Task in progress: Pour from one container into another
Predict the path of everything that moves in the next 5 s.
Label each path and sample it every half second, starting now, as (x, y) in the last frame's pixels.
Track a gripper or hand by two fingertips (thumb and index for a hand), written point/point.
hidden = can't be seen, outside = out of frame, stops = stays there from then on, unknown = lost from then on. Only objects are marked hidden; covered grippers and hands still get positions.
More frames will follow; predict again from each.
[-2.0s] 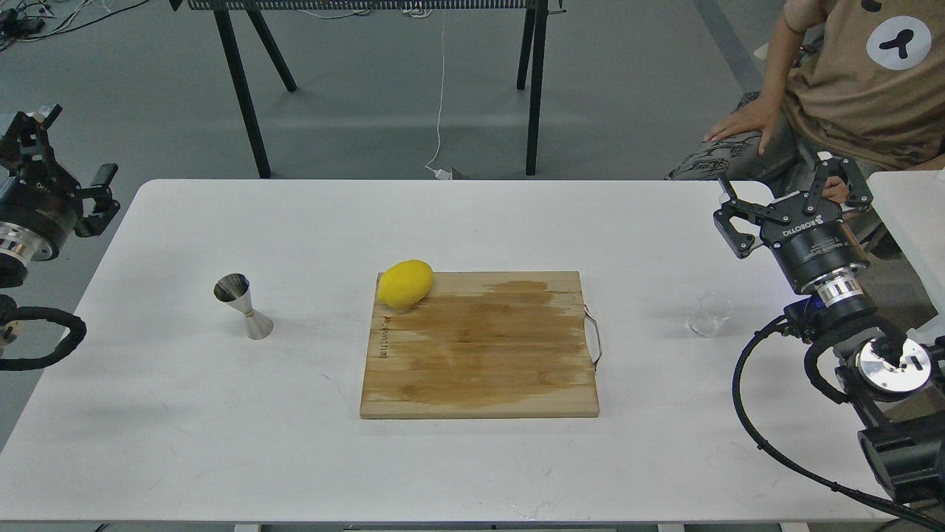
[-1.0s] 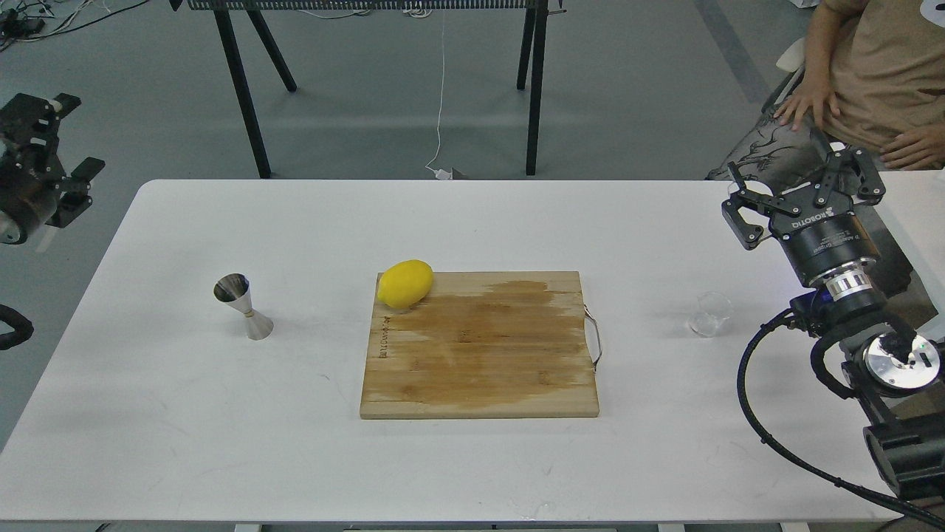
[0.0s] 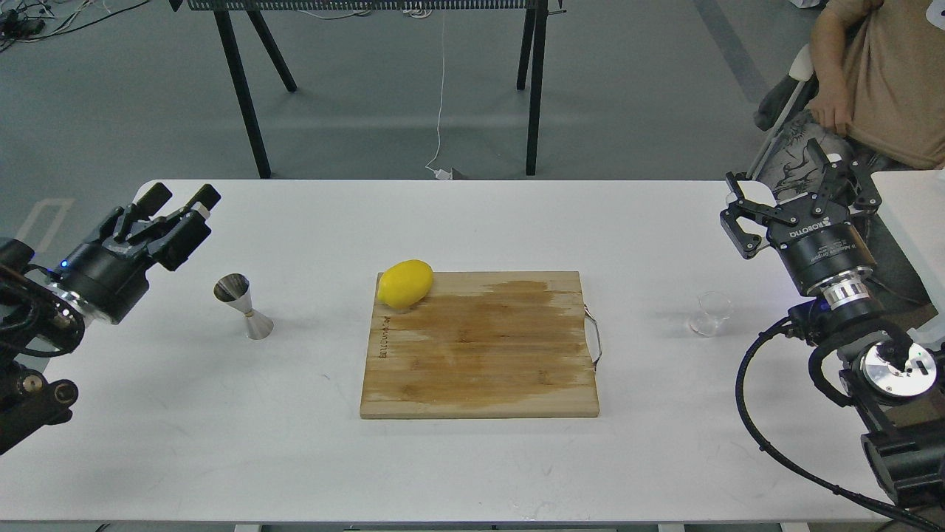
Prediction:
steel double-cone jigger: (244, 306) (244, 306) (244, 306) (244, 306) (244, 306) (244, 306) (244, 306) (246, 293) (330, 185) (478, 222) (482, 271)
human hand on the left: (852, 124)/(843, 134) (903, 114)/(890, 133) (924, 111)/(911, 130) (928, 106)/(923, 125) stops
human hand on the right: outside (923, 117)/(912, 129) (909, 109)/(885, 125) (900, 105)/(872, 123) stops
robot's left gripper: (213, 188)/(168, 185) (235, 292)/(187, 284) (250, 320)/(203, 316) (269, 307)/(223, 305) (277, 294)/(233, 294) (280, 292)/(245, 292) (275, 292)/(259, 291) (266, 292)/(262, 292) (355, 174)/(351, 173) (516, 211)/(515, 210) (503, 274)/(501, 272)

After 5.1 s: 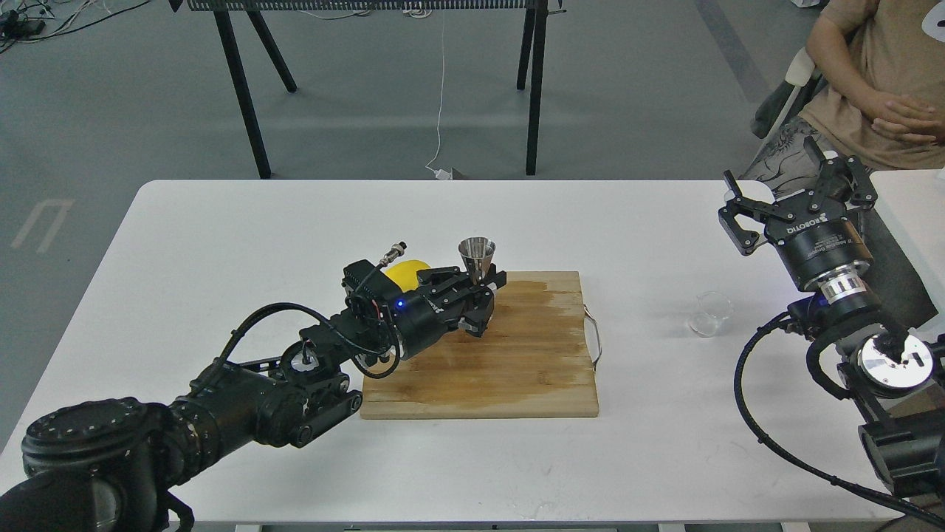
steel double-cone jigger: (478, 279) (486, 310) (485, 315) (483, 321) (484, 332) stops
robot's left gripper: (502, 277)/(501, 276) (509, 312)/(507, 310) (510, 319)/(503, 314) (511, 324)/(500, 314) (518, 344)/(485, 313) (519, 348)/(483, 314) (519, 359)/(483, 326) (519, 364)/(484, 330) (527, 367)/(492, 332) (505, 361)/(470, 328) (465, 357)/(430, 326)

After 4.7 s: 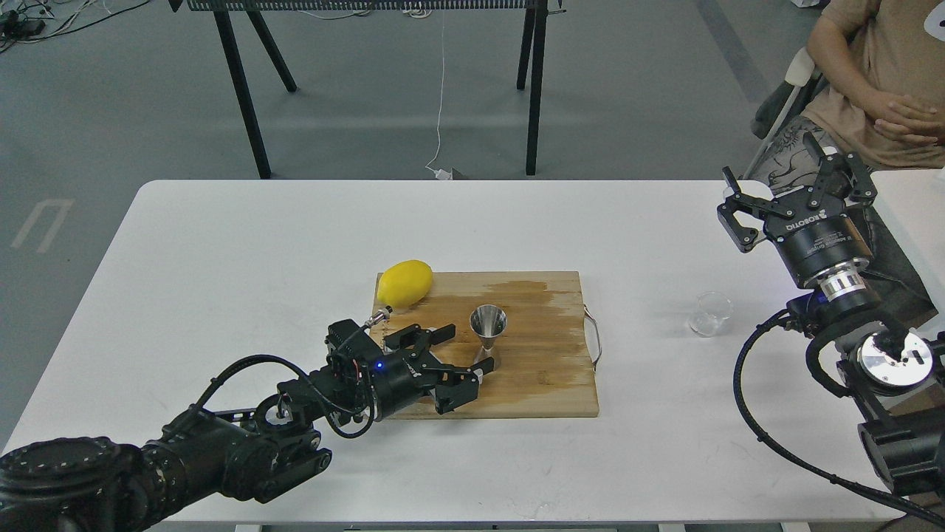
human hand on the left: (927, 106)/(924, 126) (924, 104)/(923, 124) (901, 92)/(904, 111) (880, 78)/(886, 98) (878, 78)/(883, 96) (884, 80)/(888, 98) stops
human hand on the right: (901, 105)/(873, 123) (898, 102)/(870, 120) (877, 86)/(854, 99) (862, 71)/(841, 82) stops
robot's left gripper: (490, 367)/(456, 335) (398, 330)/(363, 302) (325, 237)/(298, 253) (159, 121)/(194, 177) (115, 110)/(167, 166) (125, 118)/(175, 174) (122, 125)/(171, 181) (121, 130)/(170, 185) (122, 132)/(170, 187) stops
robot's right gripper: (807, 136)/(732, 167) (807, 137)/(732, 167) (801, 132)/(727, 165) (807, 124)/(731, 148) (814, 206)/(745, 217) (780, 275)/(718, 289) (769, 323)/(711, 335) (758, 333)/(702, 344) (747, 317)/(692, 330) (748, 308)/(694, 320) (739, 303)/(691, 313)

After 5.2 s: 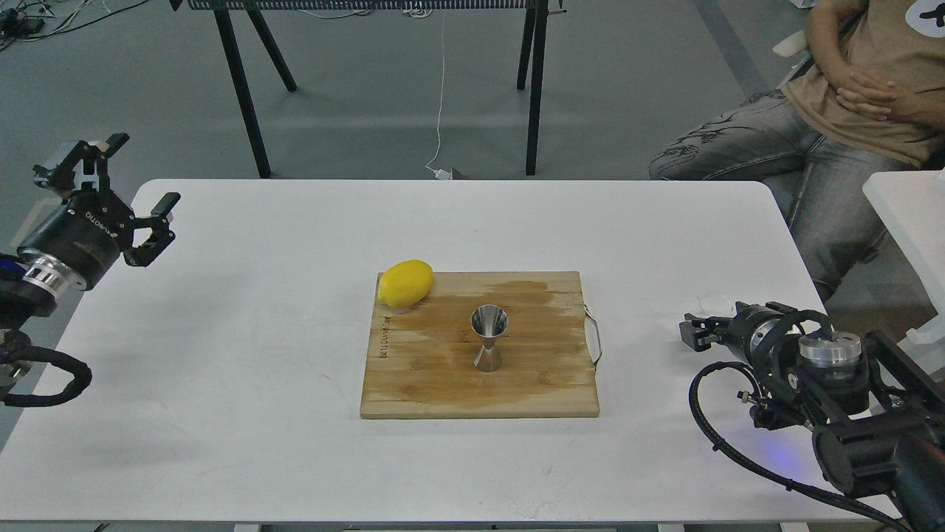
small clear glass beaker: (709, 313) (710, 311) (709, 302) (682, 268) (596, 196) (515, 230) (496, 251) (496, 265) stops
robot's right gripper: (738, 306)/(694, 316) (733, 305)/(697, 313) (726, 301)/(700, 307) (704, 258)/(678, 267) (604, 172)/(581, 195) (518, 200)/(505, 229) (491, 229)/(486, 257) (488, 246)/(488, 272) (490, 250)/(493, 274) stops

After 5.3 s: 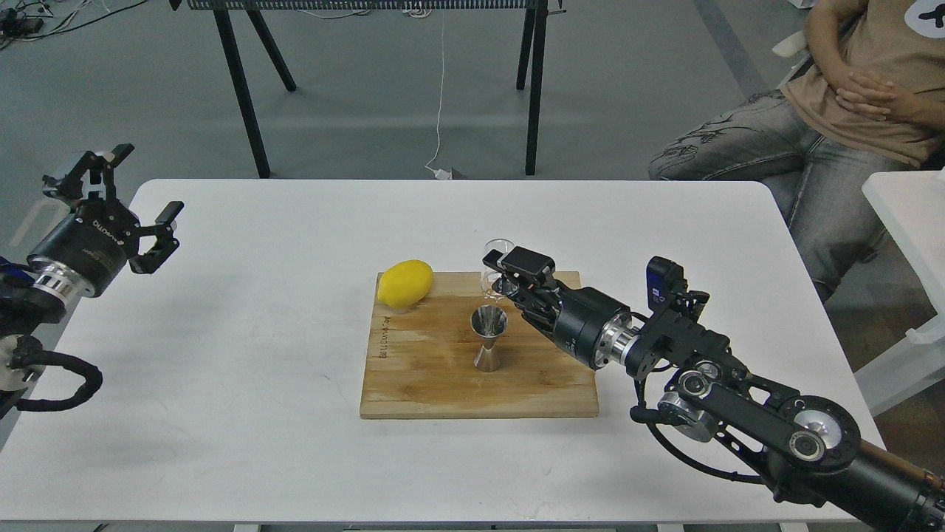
small clear glass beaker: (499, 269) (495, 275) (488, 282) (483, 284) (482, 282) (483, 280) (483, 280) (487, 276) (581, 215) (685, 212) (754, 284)
robot's right gripper: (489, 256)/(496, 277) (481, 270)/(490, 289) (479, 270)/(489, 288) (468, 278)/(480, 293) (470, 277)/(483, 291) (468, 274)/(482, 287) (471, 278)/(485, 290) (472, 274)/(486, 286) (544, 171)/(532, 197) (739, 197)/(708, 203) (770, 279)/(742, 279)

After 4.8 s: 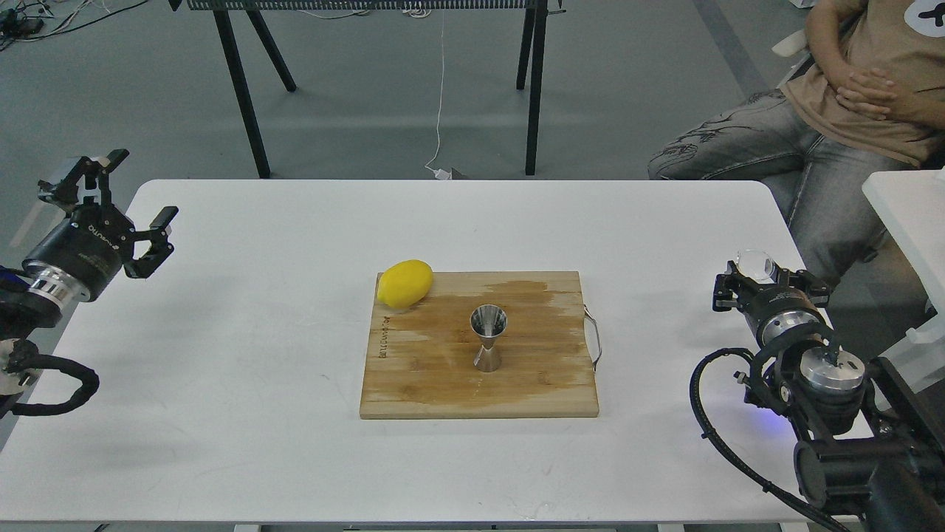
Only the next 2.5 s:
small clear glass beaker: (753, 272) (750, 299) (728, 304) (714, 307) stops
robot's right gripper: (767, 259)/(739, 260) (770, 293)/(742, 293) (744, 298)/(716, 298) (733, 300)/(701, 302) (738, 299)/(694, 300) (753, 292)/(692, 294)

